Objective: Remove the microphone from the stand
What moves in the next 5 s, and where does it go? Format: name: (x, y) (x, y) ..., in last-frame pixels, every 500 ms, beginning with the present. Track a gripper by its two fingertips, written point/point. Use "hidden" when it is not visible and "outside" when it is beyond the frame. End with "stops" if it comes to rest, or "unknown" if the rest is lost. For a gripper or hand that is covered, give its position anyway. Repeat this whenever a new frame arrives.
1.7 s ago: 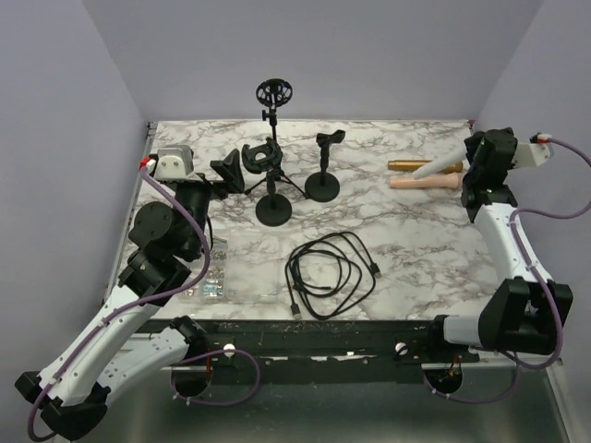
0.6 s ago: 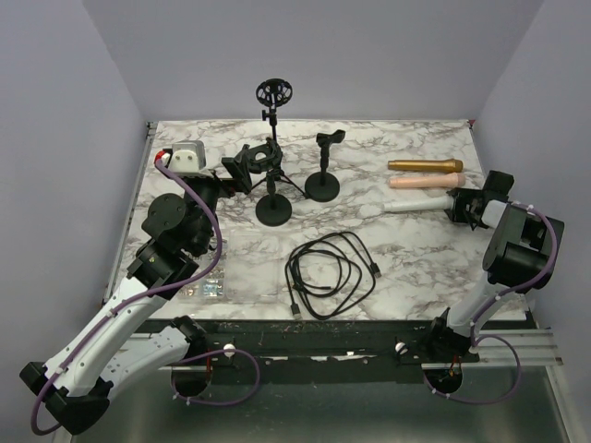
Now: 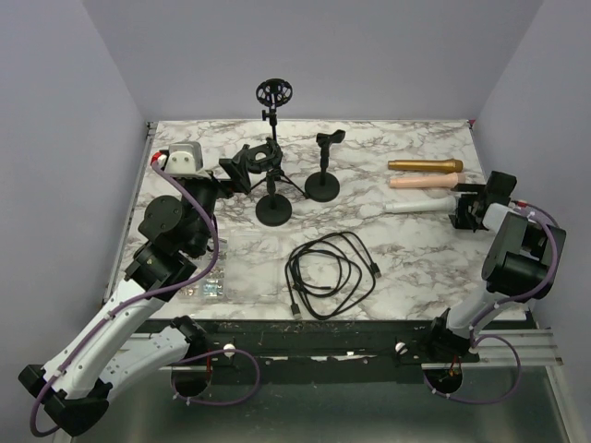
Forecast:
black tripod stand with round shock mount: (275, 138) (275, 138) (275, 138) (275, 138) (275, 138) (275, 138) (276, 138) (280, 131) (284, 124) (298, 108) (333, 116)
robot's right gripper: (455, 191)/(453, 216) (463, 176)/(464, 204) (368, 118)/(393, 131) (268, 108)/(299, 102) (247, 117)/(277, 111) (260, 117)/(278, 114) (264, 114)/(278, 111) (271, 106)/(284, 104) (273, 95)/(286, 93) (291, 79)/(304, 78) (333, 78)/(346, 78)

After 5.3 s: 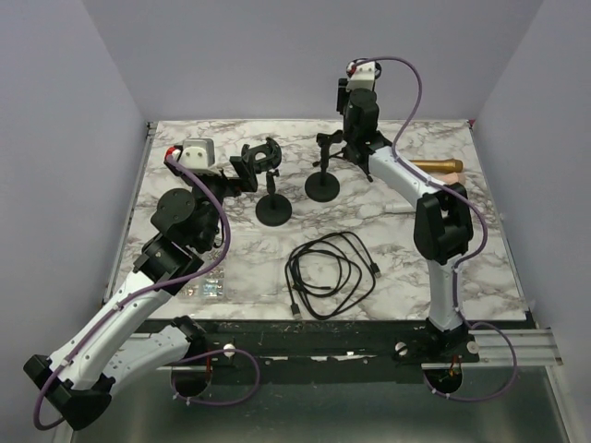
robot's right gripper: (346, 88)/(359, 88) (354, 102)/(367, 102) (349, 107)/(381, 109) (367, 123)/(388, 136) (360, 136)/(362, 154) (357, 140)/(355, 151) (356, 140)/(356, 145) (353, 138)/(355, 142) (351, 136)/(356, 139) (353, 138)/(359, 139) (348, 142)/(360, 145)

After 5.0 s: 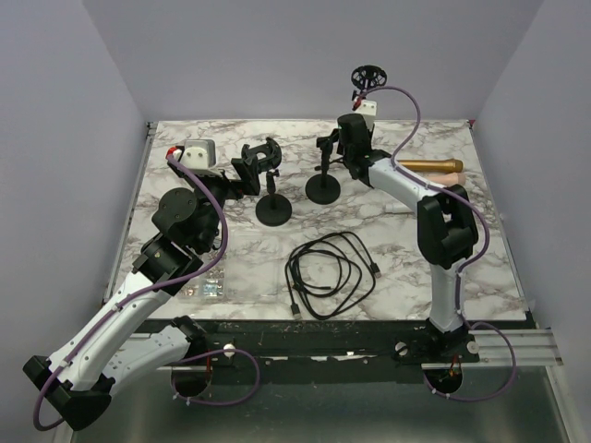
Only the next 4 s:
black tripod stand with round shock mount: (358, 126) (358, 126) (358, 126) (357, 127) (353, 139) stops
robot's left gripper: (214, 153)/(255, 155) (214, 153)/(255, 155) (215, 153)/(255, 155) (214, 153)/(255, 155) (214, 153)/(255, 155) (214, 153)/(255, 155) (215, 153)/(256, 155) (210, 165)/(247, 164) (165, 209)/(196, 215)
robot's right gripper: (348, 141)/(360, 143) (354, 126)/(375, 131) (367, 65)/(381, 69) (351, 79)/(357, 80) (349, 116)/(353, 116) (351, 109)/(357, 110) (371, 127)/(388, 131) (395, 177)/(426, 183) (426, 211)/(453, 217)

